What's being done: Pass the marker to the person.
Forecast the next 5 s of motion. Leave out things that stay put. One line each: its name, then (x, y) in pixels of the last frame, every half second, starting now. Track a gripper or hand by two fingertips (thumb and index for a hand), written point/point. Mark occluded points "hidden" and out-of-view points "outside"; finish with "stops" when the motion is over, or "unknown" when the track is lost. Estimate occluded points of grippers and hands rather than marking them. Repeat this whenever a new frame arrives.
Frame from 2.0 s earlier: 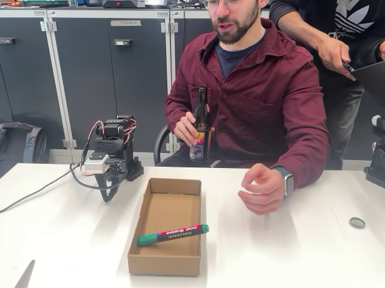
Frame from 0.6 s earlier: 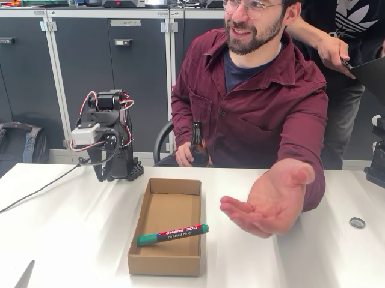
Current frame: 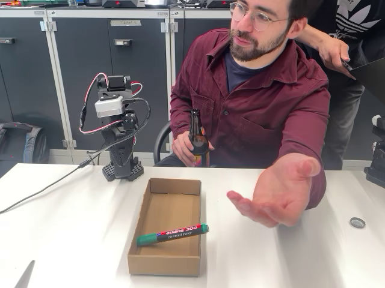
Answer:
dark glass bottle: (198, 146) (200, 155) (193, 167) stops
seated person's left-side hand: (203, 128)/(193, 149) (205, 139)/(196, 157) (199, 156)/(184, 167) stops
seated person's right-side hand with watch: (315, 167)/(229, 193) (297, 164)/(212, 187) (298, 157)/(214, 173) (303, 151)/(258, 162) (310, 137)/(293, 148) (323, 90)/(305, 112) (343, 37)/(336, 51) (366, 49)/(345, 62) (361, 50)/(345, 63) (356, 50)/(345, 65) (355, 50)/(346, 65)
standing person's left-side hand: (348, 61)/(354, 79) (348, 60)/(354, 78) (348, 59)/(353, 77) (346, 58)/(351, 76) (344, 57)/(350, 74) stops
standing person's right-side hand: outside outside outside outside outside outside (375, 34)/(382, 46) (374, 38)/(380, 50) (373, 59)/(371, 69) (372, 80)/(363, 87) (372, 89)/(360, 96)
gripper: (123, 167)/(123, 167) (125, 168)/(125, 168) (108, 188)/(108, 188) (105, 199)/(104, 200) (113, 208)/(111, 213) (129, 210)/(130, 217) (145, 221)/(143, 228) (156, 229)/(155, 237) (161, 232)/(161, 240) (162, 236)/(163, 244) (164, 239)/(165, 247)

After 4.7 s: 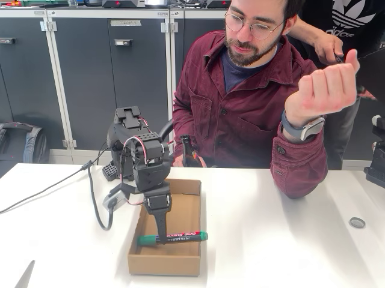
green permanent marker: (173, 238) (172, 237) (172, 235) (167, 217) (162, 190) (166, 177) (184, 155) (212, 128) (210, 138) (207, 146) (205, 155)
seated person's right-side hand with watch: (354, 50)/(345, 66) (356, 50)/(347, 64) (358, 50)/(348, 61) (334, 96)/(291, 112) (301, 162)/(216, 179) (296, 177)/(216, 180) (278, 167)/(193, 183) (270, 147)/(179, 165) (274, 142)/(184, 150) (275, 143)/(183, 153) (274, 149)/(182, 162)
standing person's right-side hand: (372, 89)/(359, 94) (372, 90)/(361, 97) (373, 91)/(362, 100) (375, 69)/(370, 79) (377, 40)/(380, 50) outside outside (371, 93)/(364, 96) outside outside outside
gripper: (163, 237)/(164, 245) (164, 239)/(165, 247) (164, 241)/(165, 248) (165, 240)/(165, 243) (157, 197)/(159, 196) (158, 186)/(163, 181) (170, 170)/(174, 163) (215, 136)/(219, 127) (206, 144)/(210, 136) (202, 154)/(207, 144) (200, 169)/(209, 153)

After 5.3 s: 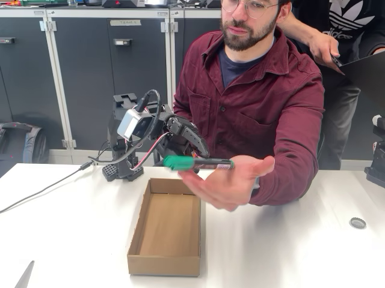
green permanent marker: (199, 163) (206, 185) (217, 183) (251, 160) (282, 102) (274, 59) (263, 46) stops
seated person's right-side hand with watch: (272, 158)/(180, 172) (276, 170)/(194, 185) (262, 160)/(195, 171) (270, 142)/(230, 144) (278, 82)/(263, 91) (264, 40)/(262, 50) (253, 33)/(250, 49) (250, 33)/(247, 32) (251, 34)/(247, 38) (251, 34)/(247, 40) (251, 34)/(246, 41)
standing person's left-side hand: (338, 56)/(343, 74) (338, 57)/(343, 75) (337, 58)/(342, 74) (334, 57)/(339, 74) (333, 56)/(337, 72) (334, 55)/(337, 72) (334, 55)/(338, 72) (334, 53)/(339, 71) (333, 53)/(339, 72) (332, 53)/(338, 71) (331, 51)/(337, 69)
gripper: (199, 172)/(208, 157) (199, 158)/(208, 143) (175, 171)/(183, 159) (171, 162)/(179, 149) (168, 160)/(176, 147) (167, 159)/(175, 147) (164, 160)/(172, 148) (165, 157)/(172, 146) stops

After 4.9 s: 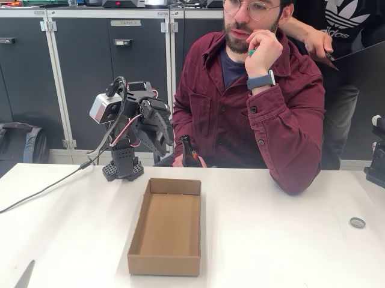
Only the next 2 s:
green permanent marker: (262, 45) (262, 45) (262, 45) (262, 45) (238, 70)
dark grey laptop: (364, 75) (364, 74) (365, 64) (362, 53) (359, 50)
seated person's right-side hand with watch: (251, 34)/(247, 41) (251, 35)/(245, 44) (252, 30)/(244, 47) (248, 32)/(244, 50) (227, 66)/(209, 75)
standing person's left-side hand: (331, 51)/(337, 69) (331, 51)/(336, 68) (331, 49)/(341, 66) (330, 46)/(337, 67) (335, 39)/(345, 67)
standing person's right-side hand: outside (379, 105)/(366, 96) (383, 99)/(371, 92) (383, 92)/(373, 89) (384, 92)/(380, 91)

